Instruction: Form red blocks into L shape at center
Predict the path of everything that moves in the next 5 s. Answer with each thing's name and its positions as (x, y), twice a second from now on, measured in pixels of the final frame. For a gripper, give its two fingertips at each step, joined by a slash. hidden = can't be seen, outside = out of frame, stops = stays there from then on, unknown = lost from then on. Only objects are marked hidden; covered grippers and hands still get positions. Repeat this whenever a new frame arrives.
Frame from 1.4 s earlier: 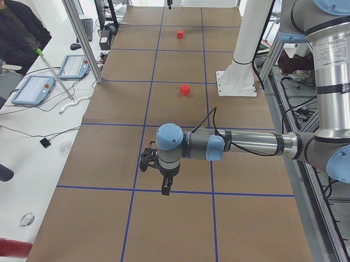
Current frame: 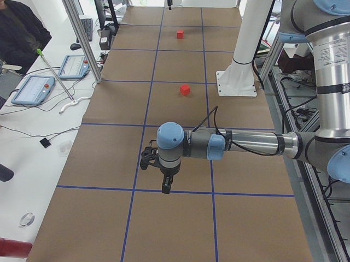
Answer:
red block: (180, 34) (180, 34) (180, 34) (180, 34) (180, 34) (180, 34) (177, 36) (175, 37) (173, 44) (173, 58) (173, 72)
robot's left gripper: (167, 190)/(172, 171) (168, 190)/(172, 171) (167, 188)/(172, 169) (167, 188)/(172, 169) (167, 188)/(172, 169) (167, 188)/(172, 169) (167, 188)/(172, 169) (167, 188)/(172, 169) (165, 184)/(170, 165) (161, 179)/(168, 161) (161, 178)/(167, 159)
robot's right gripper: (171, 10)/(172, 5) (172, 15)/(173, 10) (176, 21)/(177, 16) (178, 28)/(179, 23) (179, 31)/(180, 26) (180, 34)/(181, 29) (181, 36)/(182, 31) (180, 35)/(180, 33) (171, 44)/(172, 42) (171, 62)/(172, 59) (173, 74)/(175, 70)

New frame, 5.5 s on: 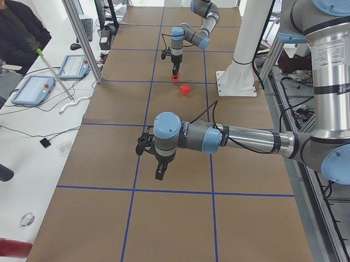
robot's left gripper: (161, 176)/(167, 158) (161, 176)/(167, 157) (161, 176)/(167, 157) (161, 176)/(167, 157) (161, 175)/(167, 157) (160, 172)/(166, 154) (156, 152)/(159, 135) (161, 114)/(161, 100) (174, 92)/(171, 81) (186, 90)/(180, 81) (186, 91)/(179, 84)
robot's right gripper: (175, 79)/(176, 75) (177, 81)/(178, 77) (178, 81)/(179, 77) (178, 82)/(179, 77) (178, 82)/(179, 78) (177, 80)/(179, 73) (171, 58)/(174, 53) (165, 38)/(167, 33) (165, 34)/(166, 29) stops

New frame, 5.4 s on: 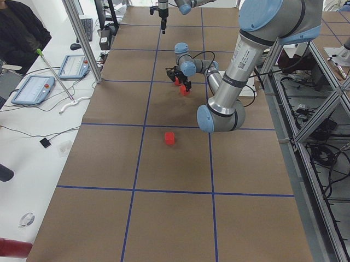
red block: (185, 90) (183, 89) (182, 88) (176, 85) (170, 82) (163, 78) (165, 78) (167, 79) (170, 79) stops
robot's left gripper: (187, 91)/(181, 84) (187, 92)/(182, 86) (183, 90)/(179, 86) (171, 87)/(170, 82) (162, 81)/(163, 76) (162, 80)/(163, 75) (166, 79)/(167, 75) (168, 79)/(169, 74) stops

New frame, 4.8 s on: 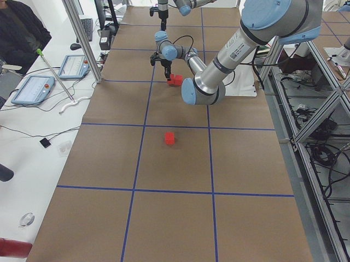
robot's left gripper: (170, 81)/(170, 76) (170, 80)/(171, 76) (171, 81)/(172, 77) (172, 81)/(173, 77) (172, 81)/(173, 77) (173, 81)/(173, 77) (173, 81)/(174, 77) (174, 80)/(175, 72) (176, 77)/(177, 69) (180, 98)/(181, 88) (177, 121)/(177, 109)

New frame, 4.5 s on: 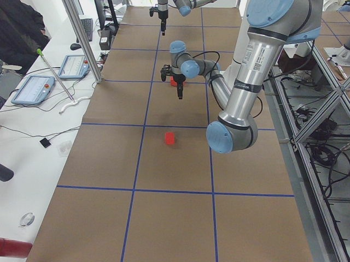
red block: (170, 138) (170, 138) (170, 138) (170, 138) (170, 138) (170, 130) (172, 113) (174, 97) (174, 92) (173, 88) (173, 84)
robot's left gripper: (180, 98)/(181, 88) (177, 121)/(177, 110) (171, 134)/(172, 122) (170, 142)/(170, 129) (169, 145)/(169, 132) (168, 142)/(168, 134) (167, 123)/(166, 116) (173, 102)/(169, 97) (179, 90)/(173, 87) (179, 89)/(172, 87) (177, 87)/(170, 86)

